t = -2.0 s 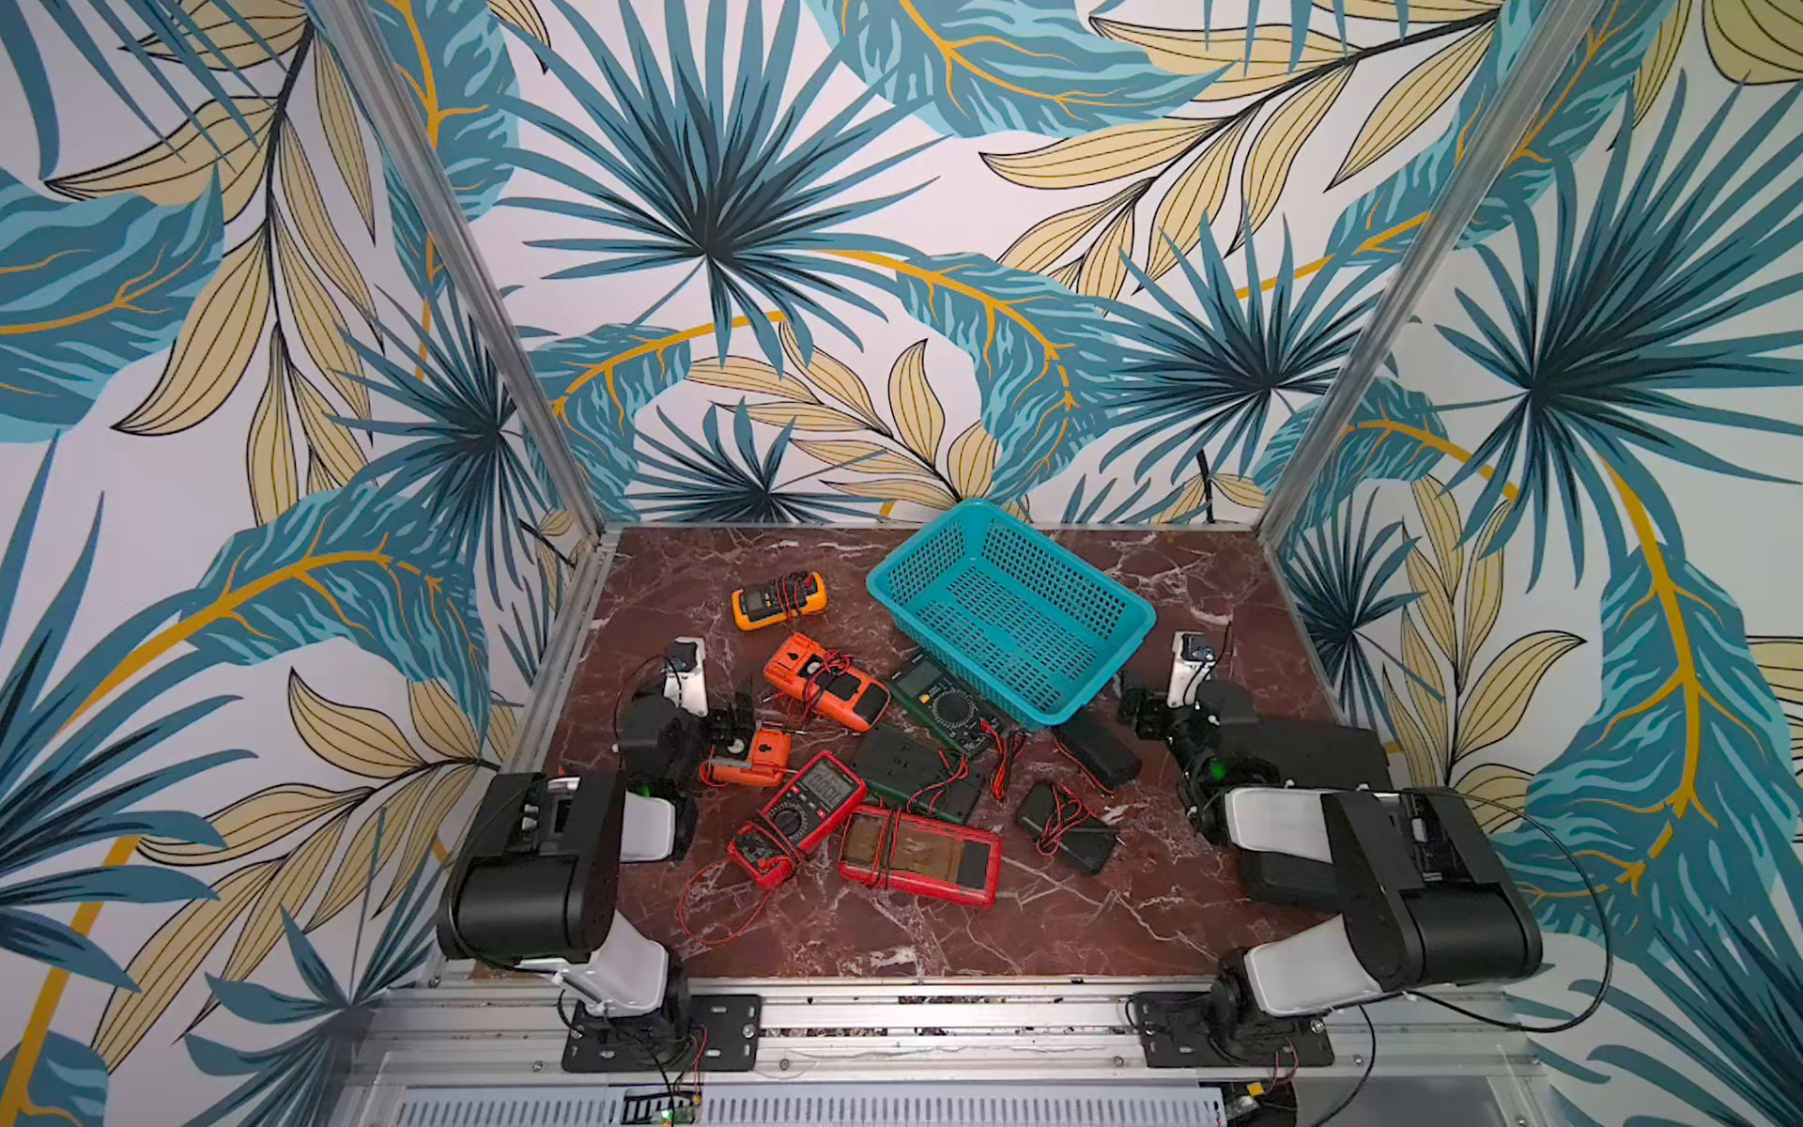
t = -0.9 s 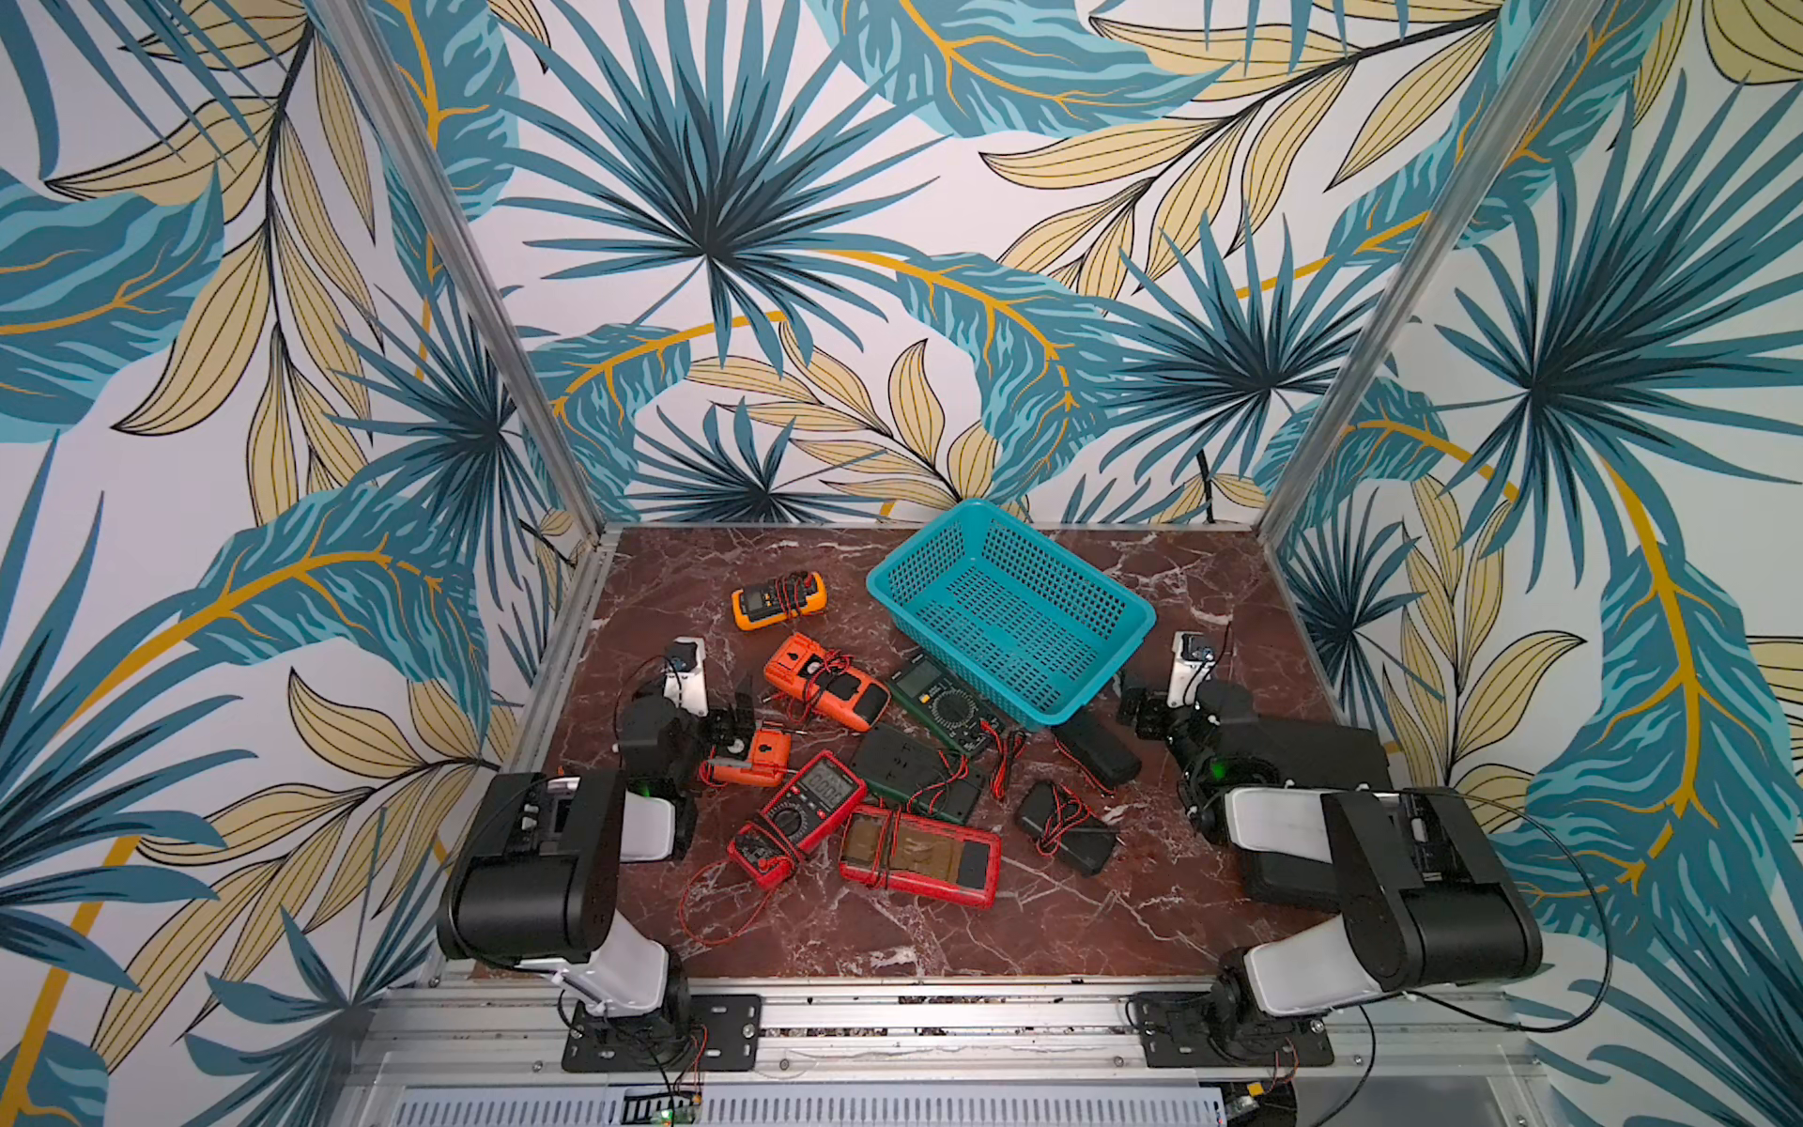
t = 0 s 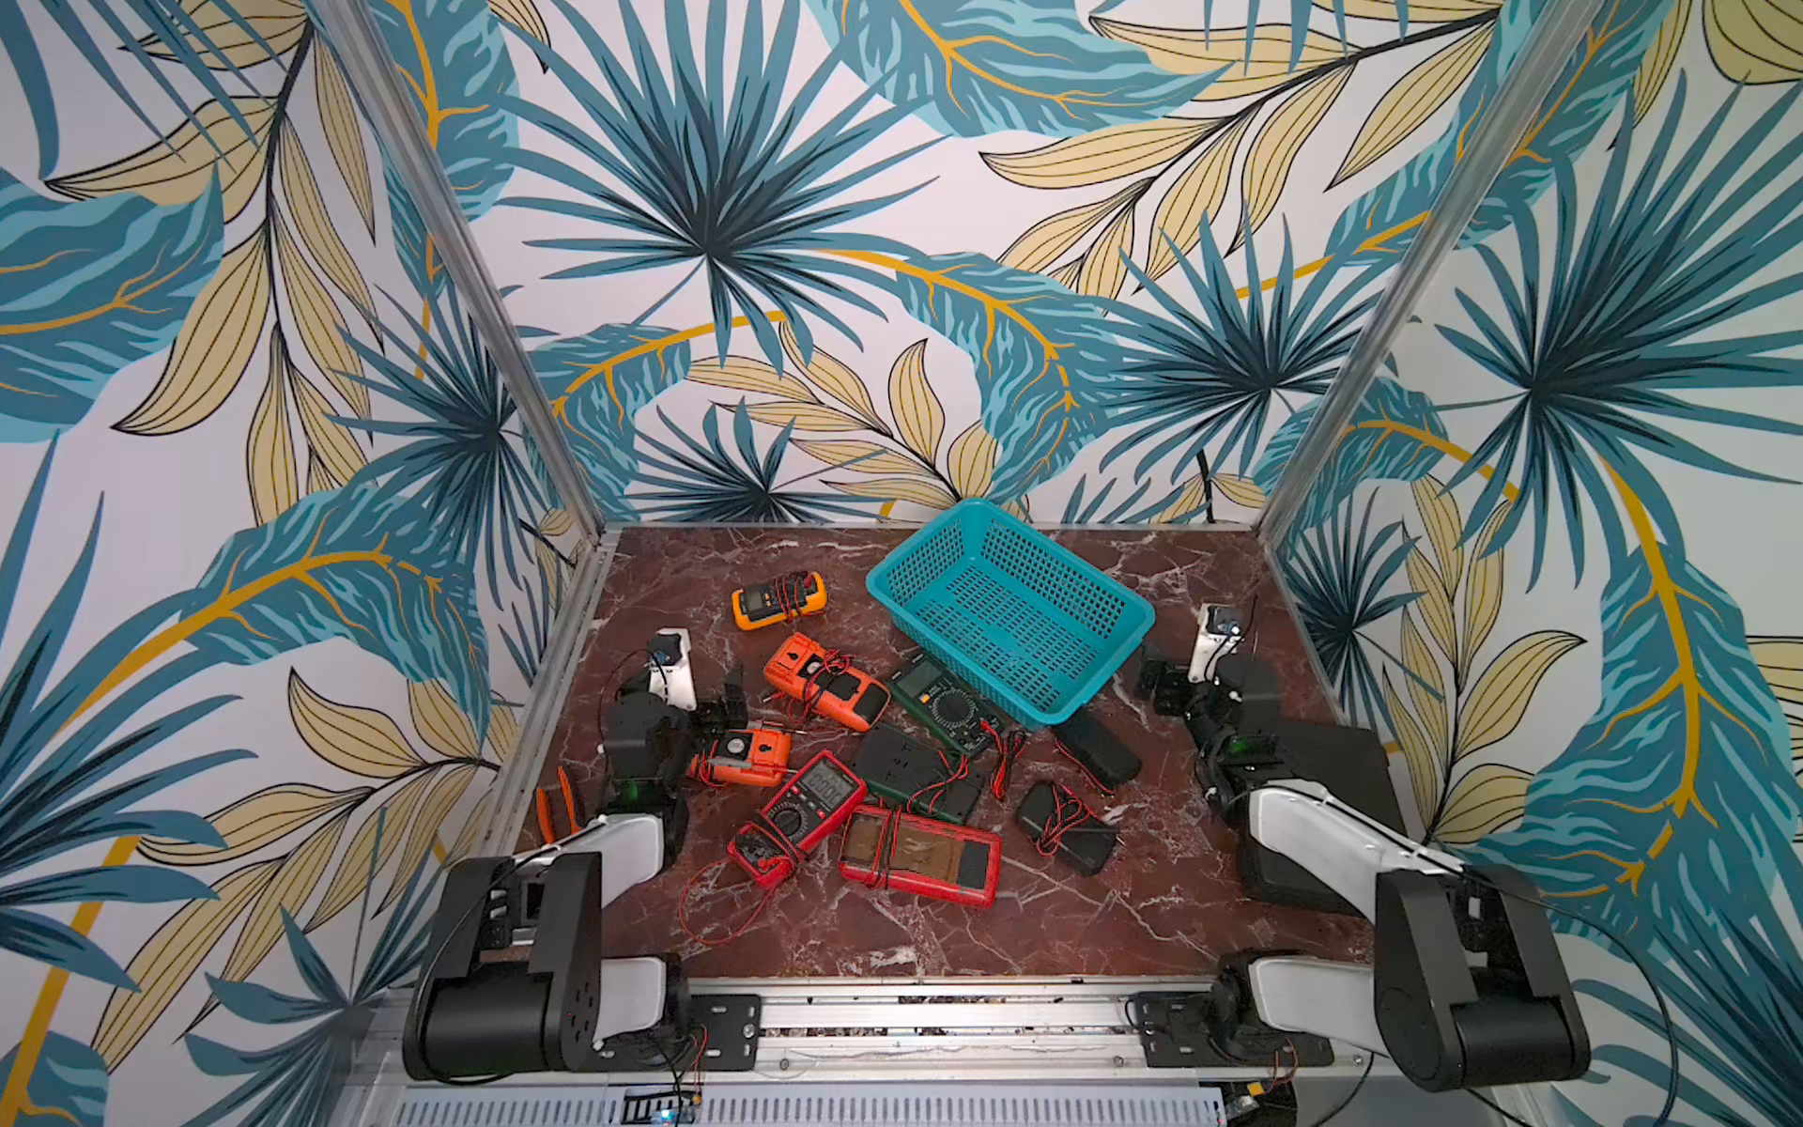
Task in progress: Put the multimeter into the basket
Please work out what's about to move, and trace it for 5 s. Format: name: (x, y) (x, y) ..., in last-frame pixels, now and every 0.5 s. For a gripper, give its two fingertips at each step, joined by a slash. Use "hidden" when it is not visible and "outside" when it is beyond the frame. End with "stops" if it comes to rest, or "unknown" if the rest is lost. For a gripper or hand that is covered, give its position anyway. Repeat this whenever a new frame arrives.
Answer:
left gripper: (738, 673)/(735, 716) (724, 651)/(718, 702) (752, 696)/(747, 747) (778, 713)/(769, 764) (780, 707)/(772, 761) (780, 707)/(772, 761) (780, 707)/(772, 761) (768, 707)/(772, 757) (793, 742)/(800, 795) (834, 789)/(838, 845) (854, 817)/(862, 873)
right gripper: (1147, 668)/(1149, 707) (1180, 651)/(1175, 693) (1169, 679)/(1169, 724) (1118, 690)/(1121, 741) (1073, 716)/(1085, 766) (1031, 749)/(1051, 803) (1002, 794)/(1030, 837) (946, 824)/(979, 862) (918, 842)/(951, 880) (921, 852)/(953, 891) (929, 855)/(962, 892)

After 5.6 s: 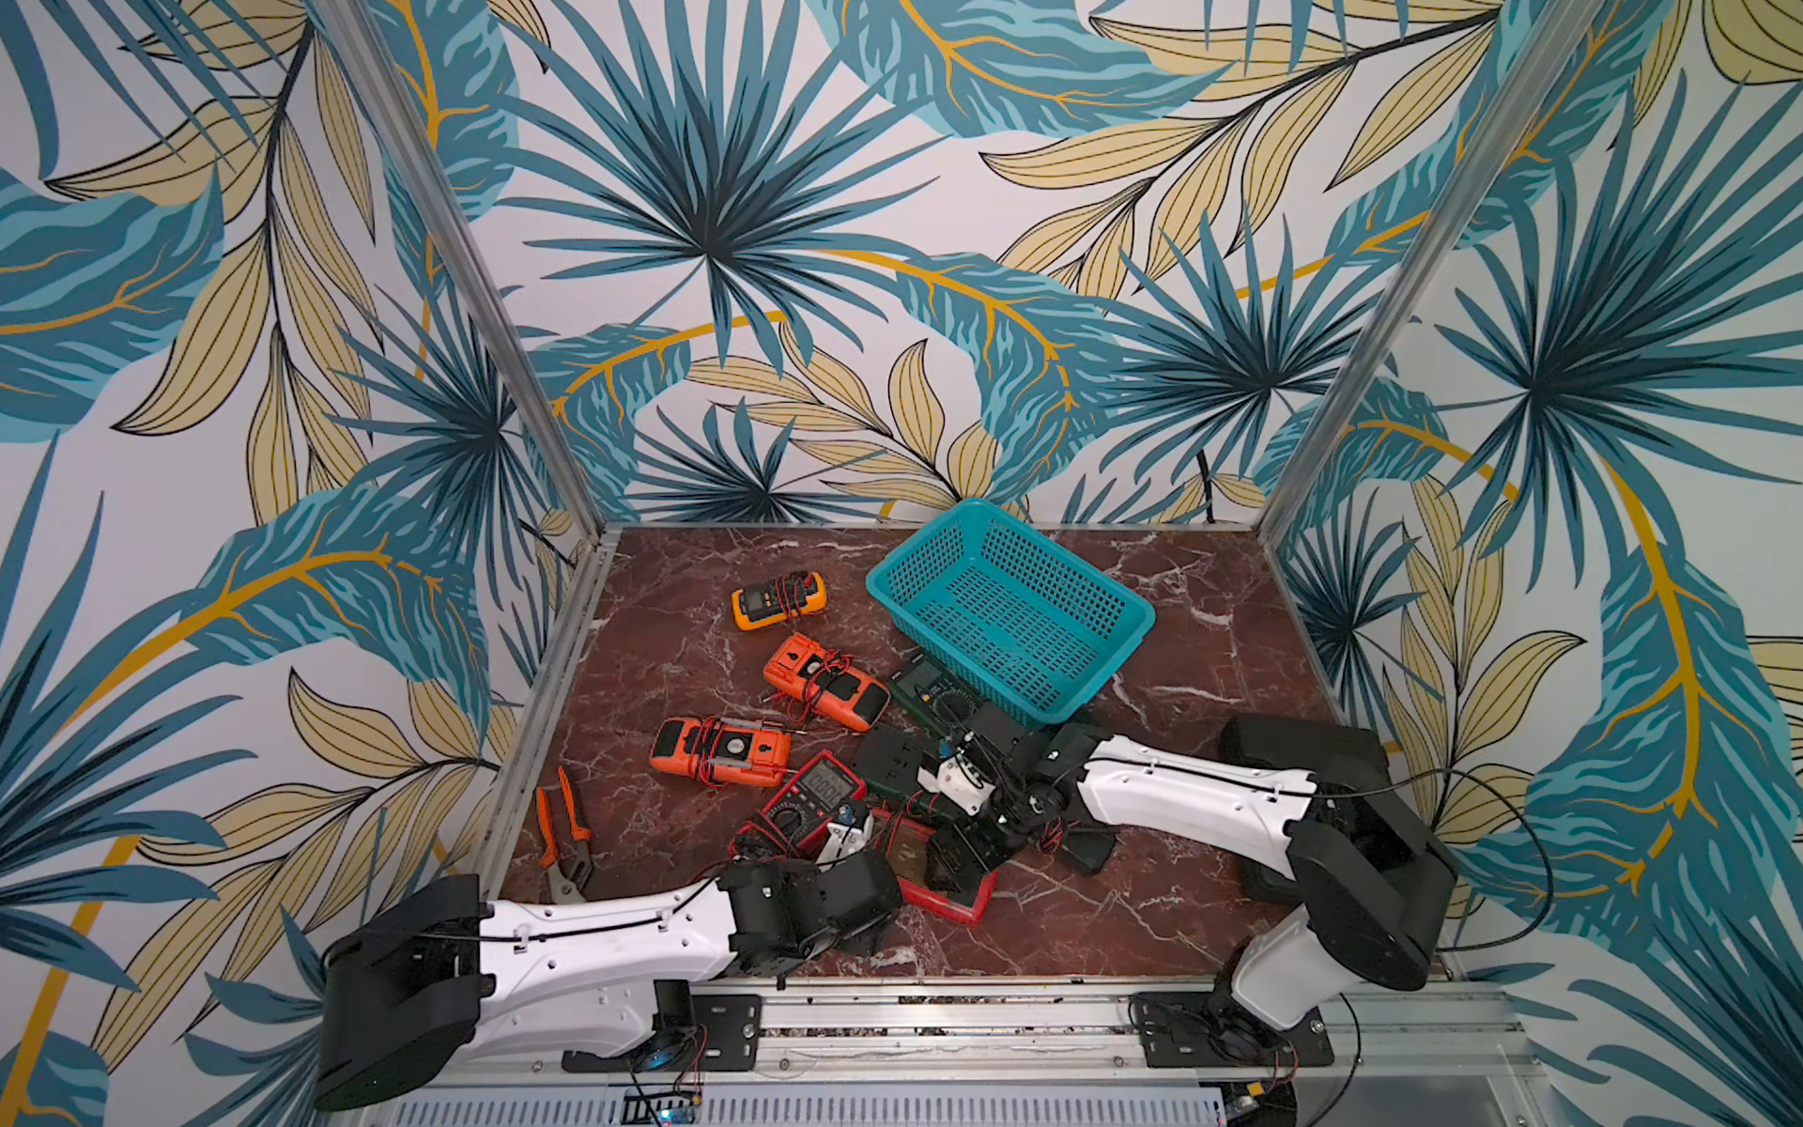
red multimeter with brownish face: (921, 862) (917, 868) (909, 871) (904, 873) (912, 852) (952, 733) (1001, 573) (966, 543) (969, 540) (963, 570) (961, 578)
left gripper: (879, 851)/(890, 907) (880, 850)/(893, 906) (883, 849)/(900, 899) (878, 851)/(892, 902) (876, 852)/(878, 908) (851, 803)/(851, 860) (811, 723)/(824, 777) stops
right gripper: (938, 859)/(972, 893) (921, 872)/(970, 873) (904, 854)/(947, 846) (893, 857)/(935, 840) (901, 841)/(943, 823) (943, 732)/(981, 729) (998, 581)/(1029, 604) (960, 555)/(991, 574) (957, 551)/(988, 571) (949, 578)/(983, 598) (949, 583)/(984, 604)

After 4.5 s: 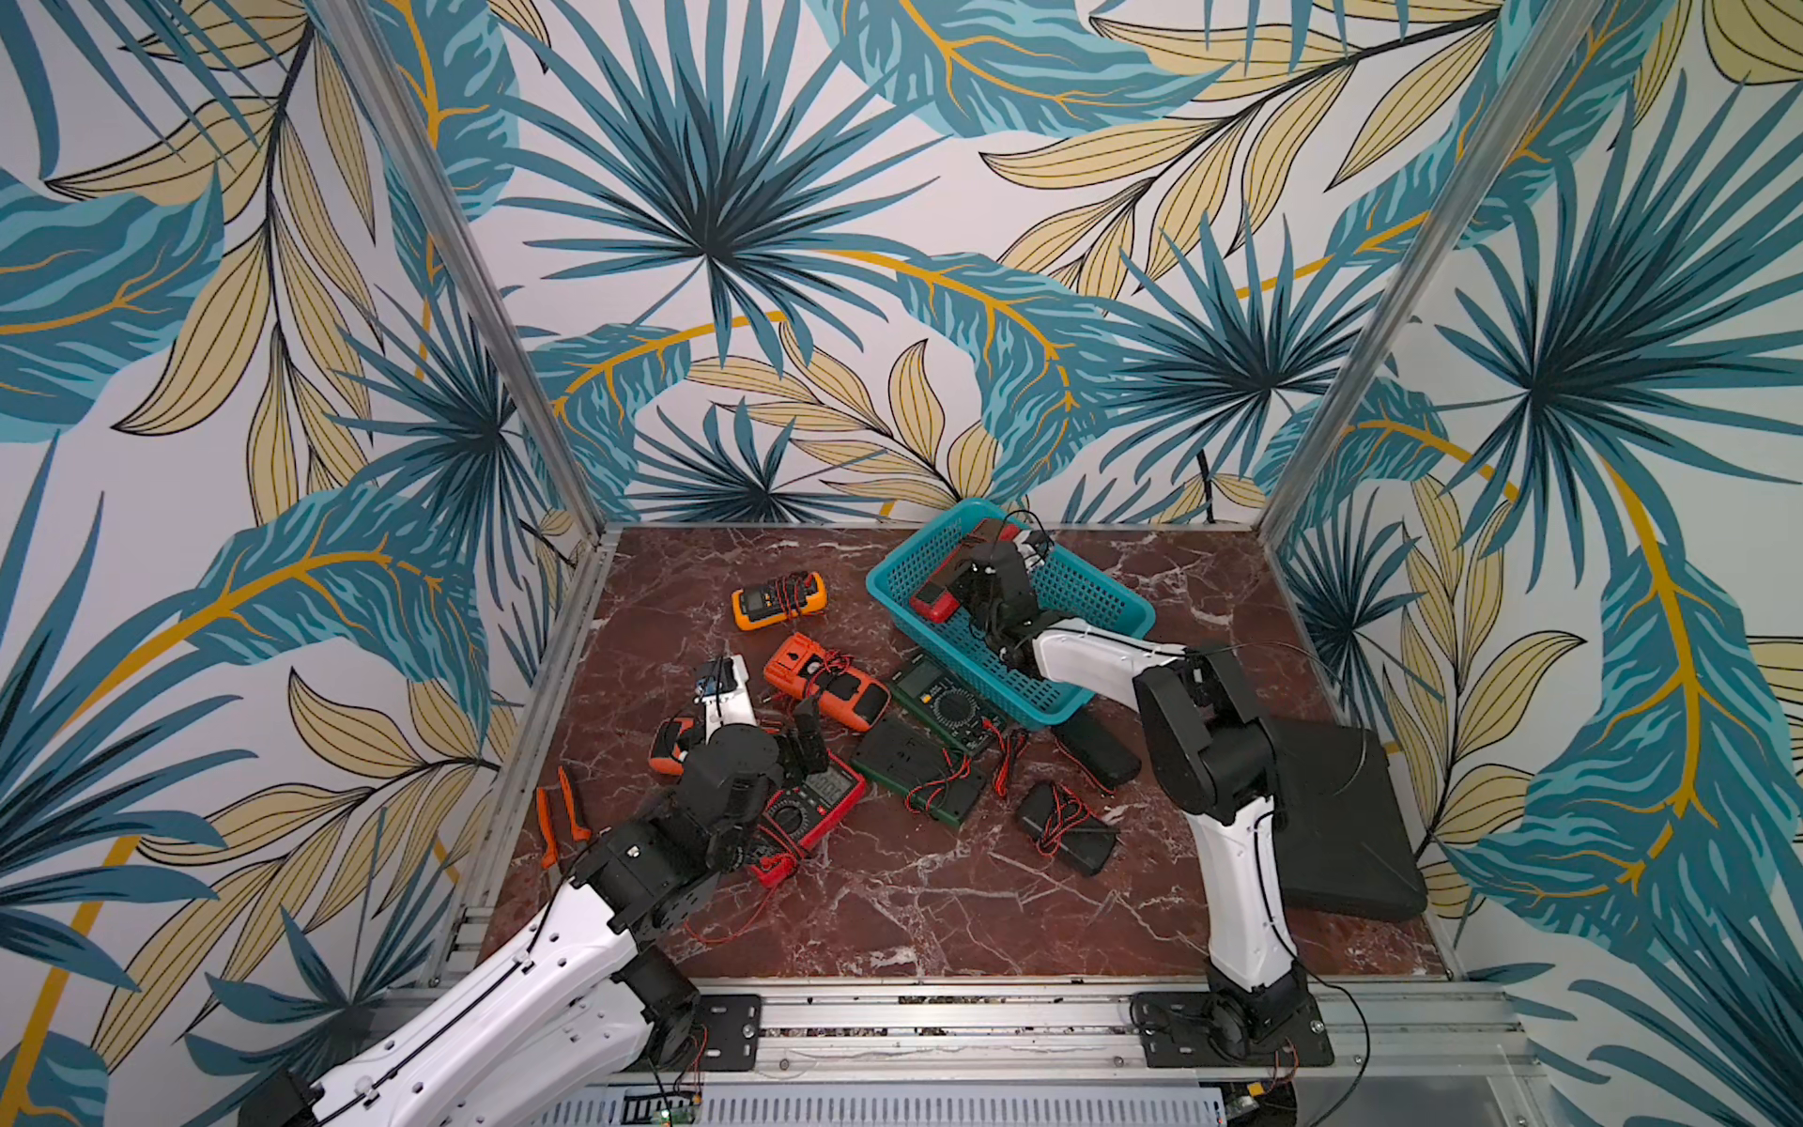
left gripper: (806, 713)/(820, 766) (811, 716)/(823, 769) (817, 716)/(828, 772) (801, 725)/(813, 776) (785, 737)/(787, 789) (785, 763)/(805, 796) (779, 787)/(828, 799) (773, 788)/(828, 802) (780, 791)/(839, 809) stops
right gripper: (949, 578)/(983, 597) (949, 583)/(983, 603) (949, 578)/(989, 614) (974, 566)/(1011, 608) (995, 586)/(1022, 630) (1026, 612)/(1038, 659) (1053, 616)/(1054, 664) (1069, 612)/(1063, 663) (1073, 611)/(1065, 662) stops

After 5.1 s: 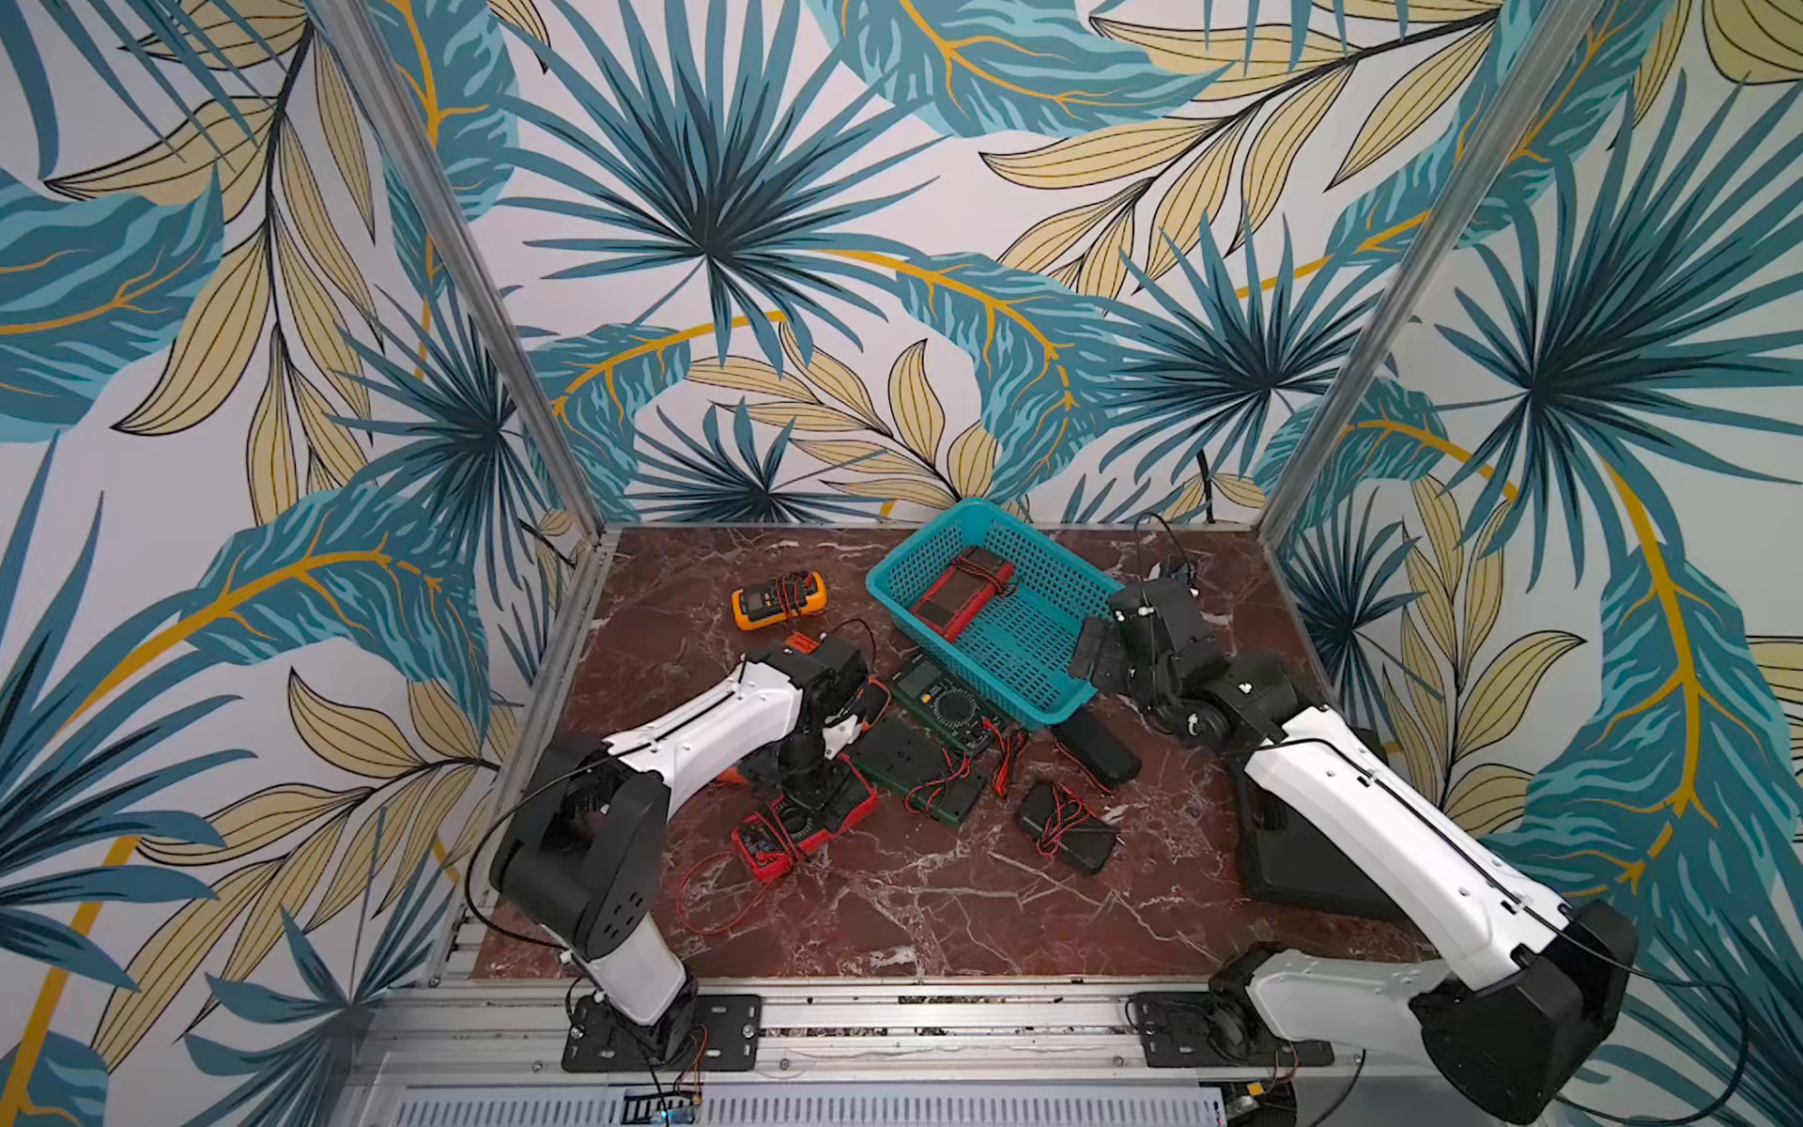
red multimeter with black dial: (803, 817) (800, 817) (804, 799) (808, 780) (842, 721) (862, 699) (867, 696) (894, 659) (976, 558) (1033, 521) (1012, 579)
left gripper: (789, 792)/(839, 817) (800, 789)/(842, 826) (801, 771)/(842, 804) (803, 752)/(842, 783) (831, 700)/(869, 728) (849, 686)/(883, 717) (852, 685)/(886, 716) (850, 677)/(868, 717) (846, 659)/(839, 714) stops
right gripper: (1085, 623)/(1073, 673) (1087, 623)/(1076, 673) (1090, 623)/(1079, 673) (1093, 623)/(1082, 673) (979, 642)/(994, 690) (930, 631)/(935, 687) (904, 633)/(913, 678) (916, 611)/(929, 644) (996, 528)/(1012, 557) (1055, 488)/(1072, 517) (1031, 541)/(1049, 565)

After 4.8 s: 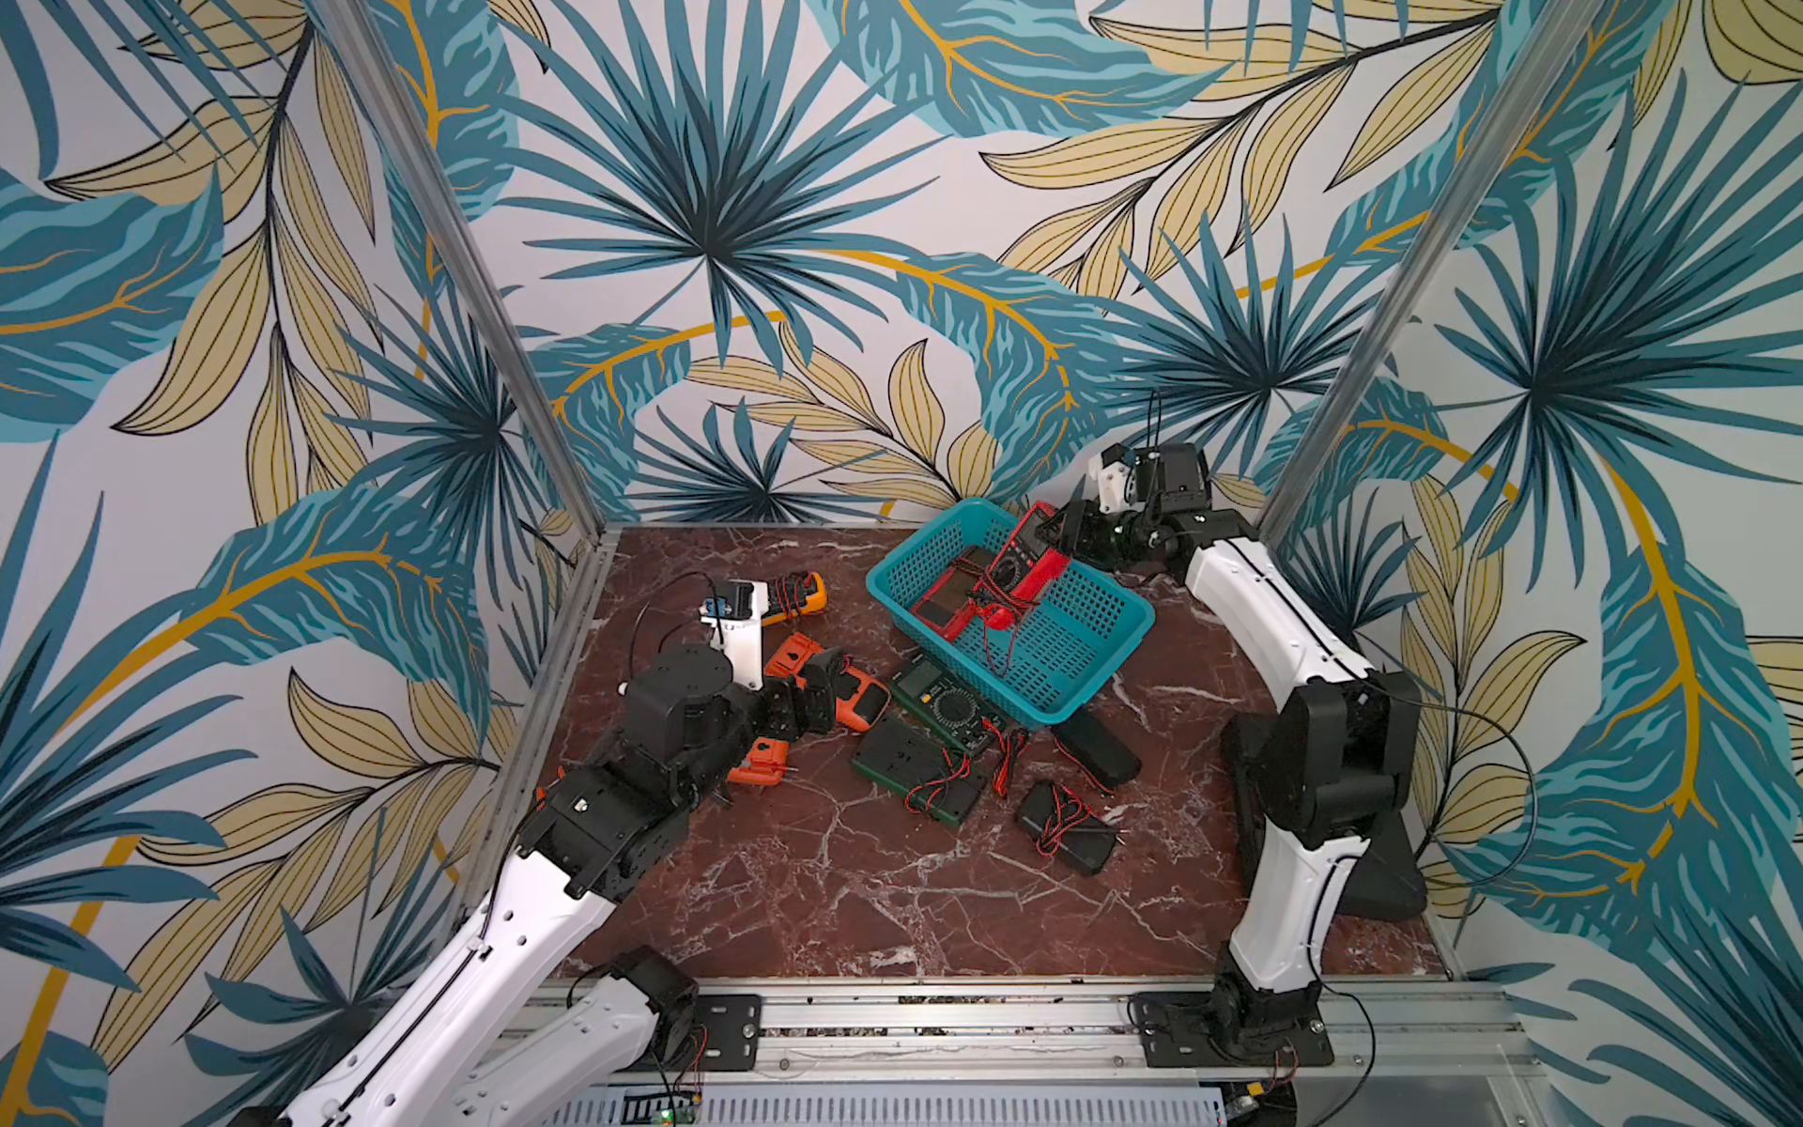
red multimeter with black dial: (1020, 566) (1001, 599) (1000, 610) (1006, 614) (1031, 628) (1028, 628) (1017, 622) (1004, 615) (984, 605) stops
left gripper: (839, 654)/(837, 710) (844, 654)/(841, 710) (847, 654)/(845, 710) (848, 654)/(845, 710) (851, 654)/(848, 710) (851, 654)/(848, 710) (856, 655)/(851, 712) (861, 657)/(855, 713) (863, 659)/(856, 715) (826, 665)/(831, 716) (757, 694)/(778, 738)
right gripper: (1040, 527)/(1056, 552) (1018, 562)/(1038, 585) (1016, 571)/(1038, 594) (1025, 575)/(1048, 603) (1040, 586)/(1065, 623) (1031, 589)/(1059, 628) (1023, 597)/(1051, 639) (1013, 601)/(1041, 647) (996, 588)/(1026, 638) (989, 586)/(1013, 632) (927, 655)/(958, 691)

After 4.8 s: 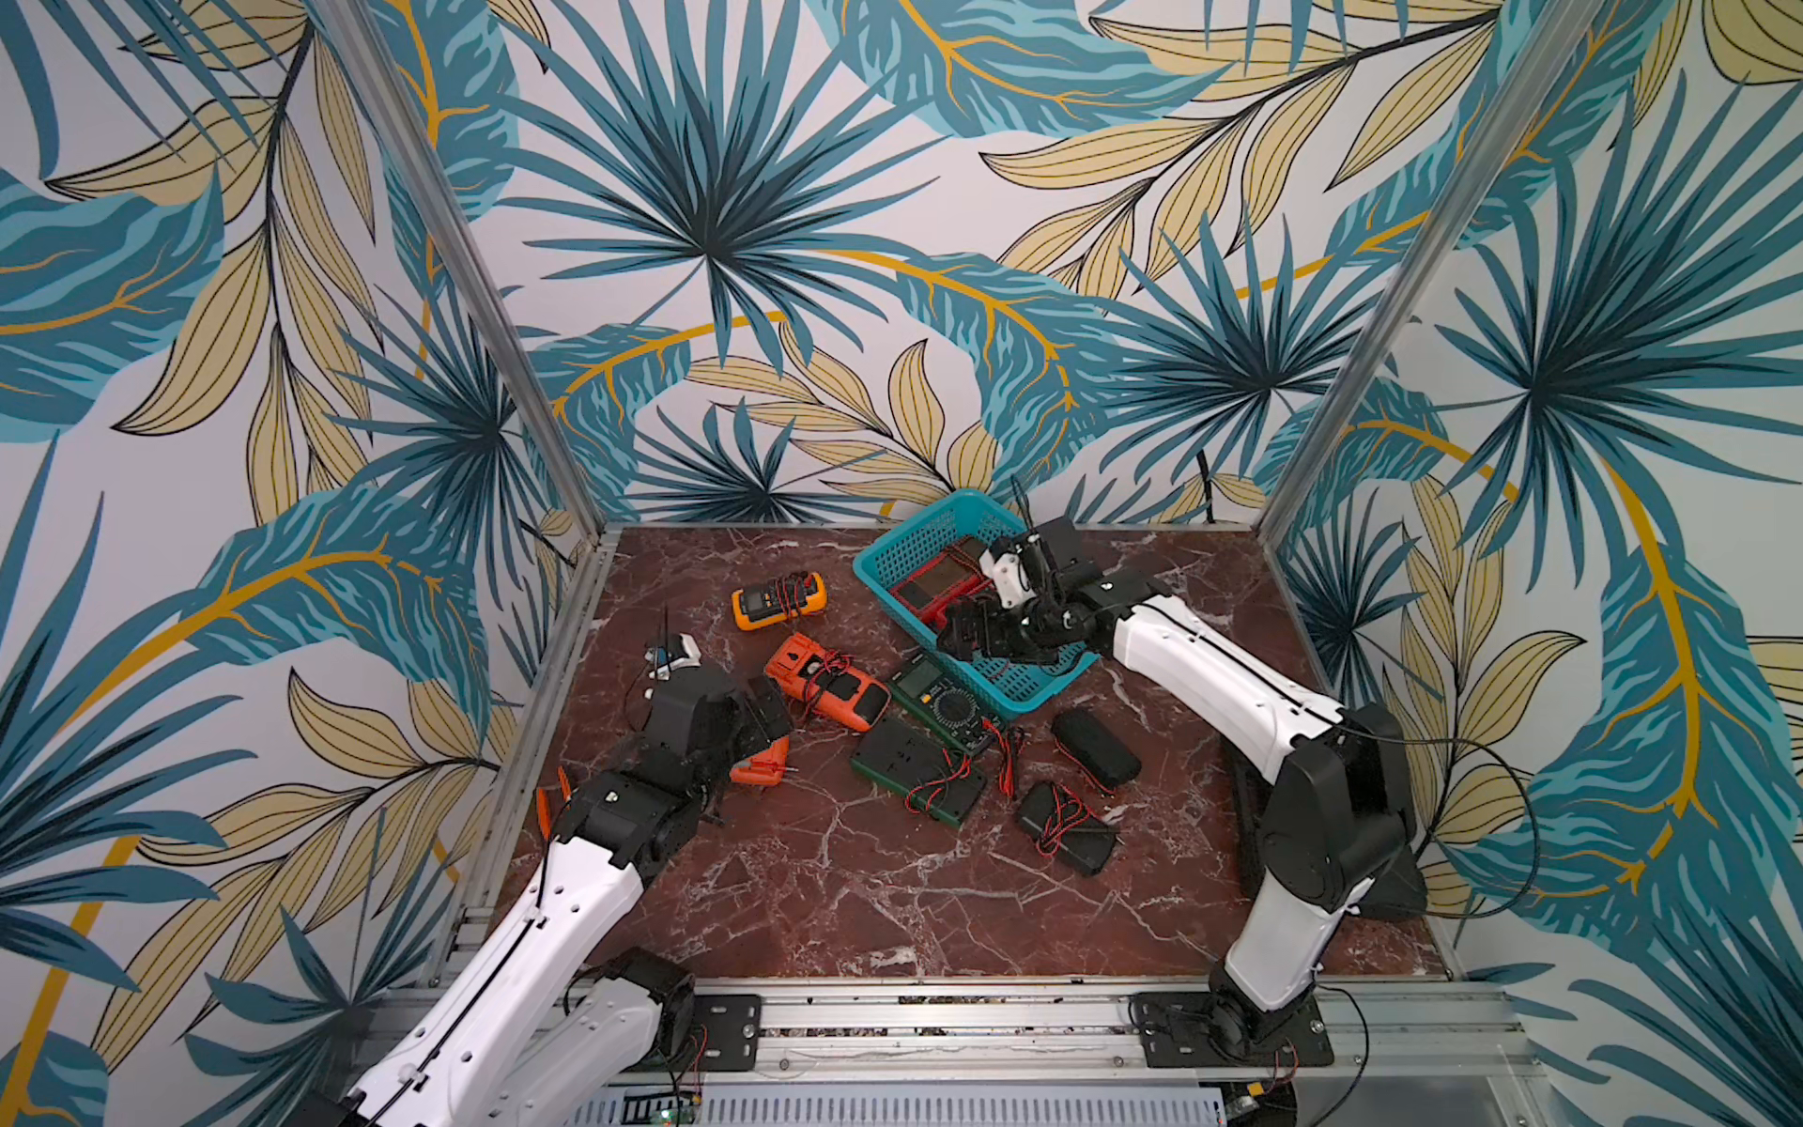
black multimeter with green edges: (918, 772) (918, 772) (918, 772) (914, 788) (913, 796) (913, 797) (908, 775) (905, 670) (972, 604) (1004, 605) (1005, 635)
left gripper: (769, 682)/(789, 727) (738, 713)/(761, 755) (738, 713)/(761, 755) (738, 713)/(761, 755) (738, 713)/(761, 755) (738, 713)/(761, 755) (738, 713)/(761, 755) (749, 711)/(767, 757) (765, 710)/(780, 760) stops
right gripper: (947, 620)/(966, 659) (899, 707)/(947, 738) (885, 735)/(935, 758) (882, 768)/(928, 760) (886, 788)/(920, 763) (887, 796)/(916, 766) (885, 775)/(918, 746) (882, 670)/(925, 649) (949, 606)/(994, 597) (981, 606)/(1027, 597) (985, 635)/(1030, 618)

